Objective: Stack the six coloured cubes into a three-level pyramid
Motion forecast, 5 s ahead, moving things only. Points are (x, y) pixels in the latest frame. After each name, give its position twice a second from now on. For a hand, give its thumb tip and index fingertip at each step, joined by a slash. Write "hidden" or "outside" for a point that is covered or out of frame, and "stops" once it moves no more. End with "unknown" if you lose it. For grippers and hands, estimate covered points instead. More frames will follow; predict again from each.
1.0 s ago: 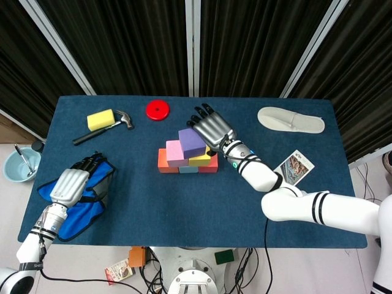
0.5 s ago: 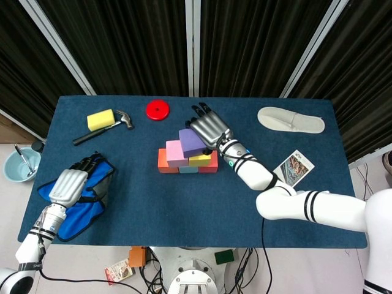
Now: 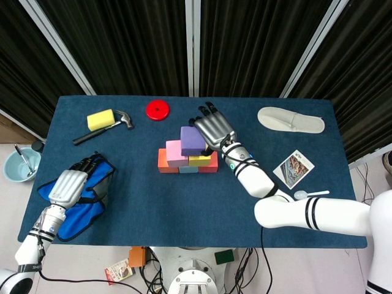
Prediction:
purple cube: (193, 141) (188, 144) (185, 144) (186, 145) (185, 145) (185, 145) stops
left robot hand: (100, 198)/(104, 160) (100, 199)/(103, 161) (99, 200)/(102, 162) (99, 200)/(102, 162) (100, 199)/(102, 161) (101, 199)/(104, 161) (113, 196)/(119, 161) (129, 194)/(138, 162) (143, 193)/(151, 163) (148, 192)/(156, 162) (149, 192)/(156, 162)
right robot hand: (203, 153)/(189, 123) (198, 157)/(185, 125) (195, 157)/(182, 125) (195, 157)/(182, 126) (196, 158)/(181, 124) (199, 158)/(183, 120) (219, 156)/(208, 123) (229, 157)/(220, 133) (227, 159)/(214, 144) stops

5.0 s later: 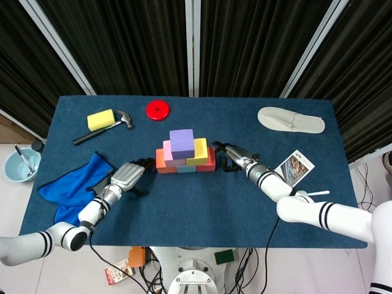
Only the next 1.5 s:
left robot hand: (149, 192)/(156, 162) (140, 192)/(148, 161) (105, 186)/(107, 153) (60, 196)/(51, 161)
right robot hand: (224, 158)/(212, 143) (233, 158)/(223, 140) (269, 165)/(270, 132) (330, 193)/(349, 155)

